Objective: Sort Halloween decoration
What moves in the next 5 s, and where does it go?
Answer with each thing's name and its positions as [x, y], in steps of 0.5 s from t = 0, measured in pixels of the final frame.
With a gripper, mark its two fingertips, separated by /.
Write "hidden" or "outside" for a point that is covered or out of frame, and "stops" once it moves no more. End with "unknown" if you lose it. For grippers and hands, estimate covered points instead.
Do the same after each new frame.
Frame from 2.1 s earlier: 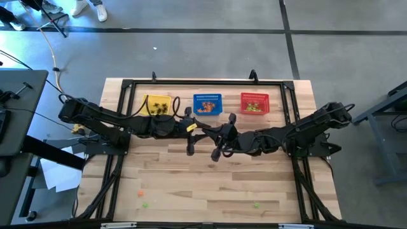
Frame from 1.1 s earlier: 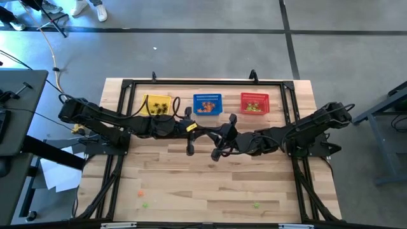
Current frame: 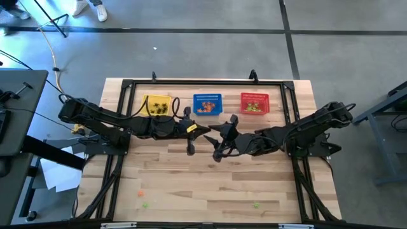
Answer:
black toy spider: [210, 130] hidden hidden hidden hidden hidden hidden hidden [159, 107] stops
robot's left gripper: [211, 129]/[211, 129] [203, 117]/[203, 117] [162, 100]/[162, 100] [159, 104]/[159, 104] [158, 106]/[159, 107] [157, 105]/[160, 107] [175, 114]/[177, 117] [190, 145]/[189, 149] [190, 153]/[188, 157] stops
robot's right gripper: [204, 136]/[208, 128] [216, 135]/[220, 127] [230, 138]/[236, 132] [230, 138]/[236, 132] [230, 138]/[236, 132] [230, 141]/[236, 134] [242, 162]/[248, 157] [254, 201]/[261, 196] [254, 209]/[260, 203] [258, 203]/[260, 202] [260, 188]/[260, 188]

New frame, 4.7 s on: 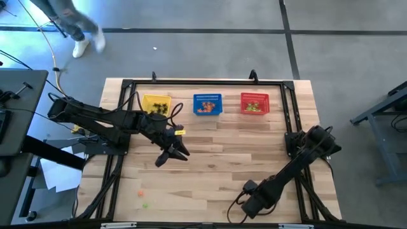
robot's left gripper: [189, 156]/[187, 160] [193, 152]/[191, 156] [202, 149]/[200, 154] [201, 147]/[200, 152] [202, 138]/[201, 143] [202, 135]/[202, 140] [187, 139]/[187, 143] [150, 181]/[151, 184] [144, 189]/[146, 192] [136, 196]/[139, 200] [139, 197]/[141, 200]
robot's right gripper: [260, 202]/[261, 201] [254, 171]/[255, 171] [246, 135]/[246, 135] [254, 112]/[254, 112] [253, 104]/[253, 104] [251, 103]/[253, 102] [247, 106]/[252, 102] [232, 123]/[235, 118] [235, 140]/[238, 134] [239, 151]/[242, 145] [241, 157]/[244, 151]

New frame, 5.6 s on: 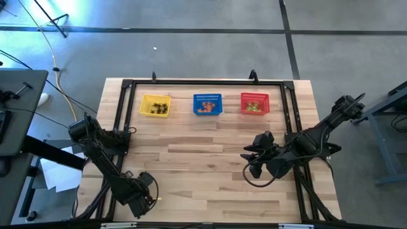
small orange decoration: hidden hidden hidden hidden [187, 169] [194, 168] [201, 166] [206, 165] [206, 165] hidden hidden
robot's left gripper: [140, 189]/[143, 192] [145, 185]/[147, 188] [147, 187]/[147, 187] [163, 186]/[163, 186] [187, 168]/[187, 168] [202, 169]/[202, 169] [203, 165]/[203, 165] [207, 167]/[207, 167] [207, 167]/[207, 168] [207, 175]/[208, 181] [206, 176]/[207, 183]
robot's right gripper: [241, 156]/[244, 150] [241, 155]/[244, 149] [238, 160]/[241, 153] [232, 160]/[235, 154] [212, 167]/[215, 160] [205, 166]/[208, 160] [205, 168]/[207, 161] [205, 167]/[207, 162] [206, 164]/[206, 164] [207, 153]/[207, 153] [210, 108]/[210, 108]

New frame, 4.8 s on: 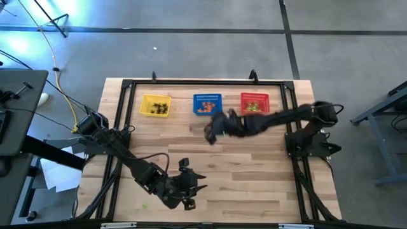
robot's left gripper: [206, 178]/[208, 185] [202, 166]/[203, 172] [200, 157]/[203, 164] [196, 159]/[197, 166] [159, 178]/[161, 184] [143, 205]/[146, 210] [144, 205]/[147, 210] [146, 205]/[146, 206] [147, 207]/[147, 207] [165, 201]/[165, 201] [180, 184]/[180, 184]
robot's right gripper: [210, 125]/[210, 125] [211, 104]/[211, 104] [208, 106]/[212, 103] [206, 112]/[209, 109] [199, 165]/[200, 159] [207, 194]/[208, 187] [209, 197]/[210, 190] [209, 197]/[210, 190] [208, 196]/[210, 188] [204, 186]/[206, 179] [195, 180]/[196, 172]

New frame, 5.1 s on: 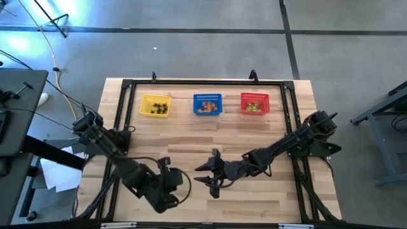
small green decoration: hidden hidden hidden hidden [194, 169] [194, 168] [197, 166] hidden hidden [252, 105] [252, 105]
robot's left gripper: [181, 181]/[181, 181] [186, 172]/[186, 172] [190, 172]/[190, 172] [192, 172]/[192, 172] [193, 171]/[193, 171] [193, 169]/[193, 172] [188, 161]/[189, 168] [176, 154]/[178, 160] [169, 151]/[171, 157] stops
robot's right gripper: [195, 178]/[196, 170] [195, 178]/[196, 170] [194, 171]/[195, 163] [195, 173]/[195, 165] [195, 170]/[195, 169] [195, 169]/[195, 169] [196, 166]/[196, 166] [230, 124]/[230, 124] [250, 101]/[250, 101] [257, 106]/[257, 106] [255, 106]/[258, 105]

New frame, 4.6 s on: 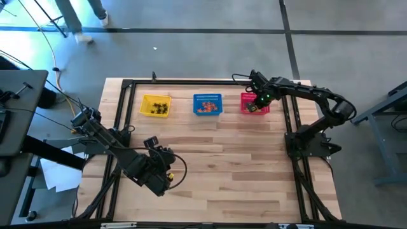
robot's left gripper: [168, 151]/[170, 157] [168, 151]/[171, 157] [160, 143]/[164, 149] [150, 139]/[153, 144] [149, 139]/[153, 145] stops
robot's right gripper: [257, 106]/[257, 106] [255, 107]/[258, 105] [250, 110]/[254, 108] [249, 132]/[252, 127] [255, 153]/[257, 146] [250, 165]/[250, 158] [253, 162]/[250, 156] [252, 153]/[250, 148] [253, 149]/[251, 144] [252, 147]/[251, 142] [252, 146]/[250, 140]

